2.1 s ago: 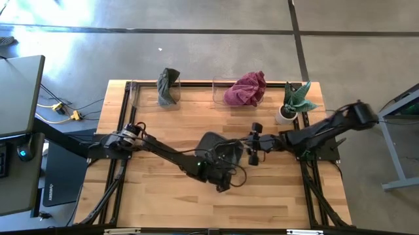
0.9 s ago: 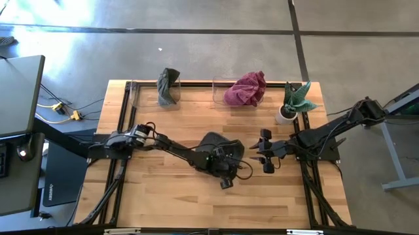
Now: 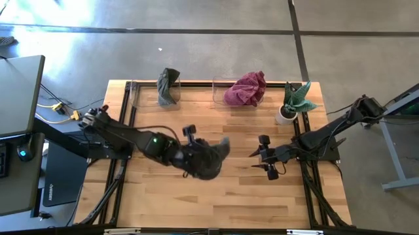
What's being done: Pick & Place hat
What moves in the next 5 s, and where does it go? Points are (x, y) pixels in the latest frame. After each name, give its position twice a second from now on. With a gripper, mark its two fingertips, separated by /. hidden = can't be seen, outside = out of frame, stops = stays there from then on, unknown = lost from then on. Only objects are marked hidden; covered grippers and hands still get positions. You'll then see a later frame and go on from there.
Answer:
dark gray baseball cap: (211, 159) (221, 165) (226, 167) (230, 164) (225, 163) (213, 155) (164, 144) (176, 167) (187, 155) (192, 149) (193, 148)
robot's left gripper: (212, 148)/(212, 148) (215, 166)/(215, 166) (221, 169)/(221, 169) (225, 165)/(225, 165) (219, 160)/(219, 160) (204, 150)/(204, 150) (173, 139)/(173, 139) (170, 167)/(170, 167) (195, 141)/(195, 141) (207, 122)/(210, 128) (228, 154)/(230, 160)
robot's right gripper: (251, 166)/(249, 157) (245, 173)/(242, 164) (241, 174)/(238, 165) (229, 172)/(228, 165) (238, 168)/(236, 161) (240, 177)/(237, 168) (241, 177)/(237, 167) (241, 177)/(238, 167) (241, 177)/(238, 168) (245, 177)/(242, 168) (255, 179)/(252, 170)

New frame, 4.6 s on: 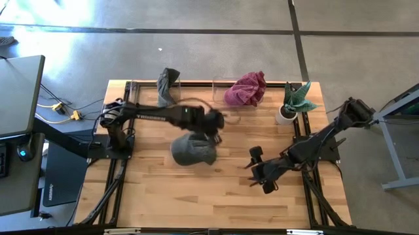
dark gray baseball cap: (193, 149) (193, 148) (190, 147) (185, 146) (178, 144) (171, 140) (175, 134) (186, 120) (171, 87) (152, 66) (152, 80)
robot's left gripper: (211, 124)/(214, 129) (230, 154)/(231, 163) (217, 148)/(219, 158) (205, 144)/(206, 151) (193, 150)/(194, 157) (183, 147)/(183, 150) (189, 140)/(189, 140) (185, 117)/(185, 117) (166, 79)/(166, 79) (140, 52)/(140, 52) (141, 71)/(141, 71)

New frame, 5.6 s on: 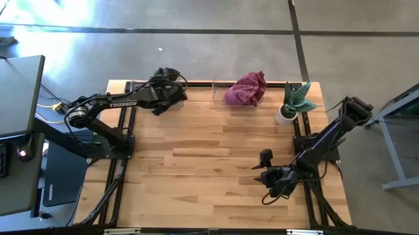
robot's left gripper: (154, 76)/(154, 76) (164, 75)/(169, 77) (147, 84)/(154, 88) (155, 97)/(155, 97) (163, 97)/(164, 97) (148, 85)/(148, 85) (162, 89)/(162, 89) (173, 102)/(173, 102) (177, 109)/(177, 109) (179, 116)/(179, 116) (168, 114)/(168, 114)
robot's right gripper: (255, 178)/(252, 169) (255, 178)/(252, 169) (254, 178)/(252, 169) (254, 178)/(251, 169) (254, 178)/(252, 169) (254, 178)/(252, 169) (253, 177)/(251, 167) (255, 163)/(255, 156) (255, 149)/(255, 149) (257, 130)/(257, 130) (257, 139)/(257, 139)

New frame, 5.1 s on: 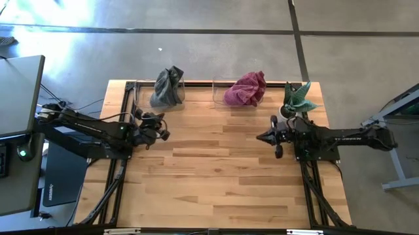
robot's left gripper: (165, 114)/(165, 114) (161, 117)/(161, 117) (165, 132)/(165, 132) (166, 134)/(166, 134) (168, 130)/(168, 130) (169, 132)/(169, 132) (169, 132)/(169, 132) (169, 132)/(169, 132) (169, 132)/(169, 132) (169, 132)/(169, 132) (166, 134)/(166, 134)
robot's right gripper: (256, 138)/(256, 138) (256, 143)/(256, 143) (256, 142)/(256, 142) (257, 145)/(257, 145) (257, 146)/(257, 146) (258, 139)/(258, 139) (263, 137)/(263, 137) stops

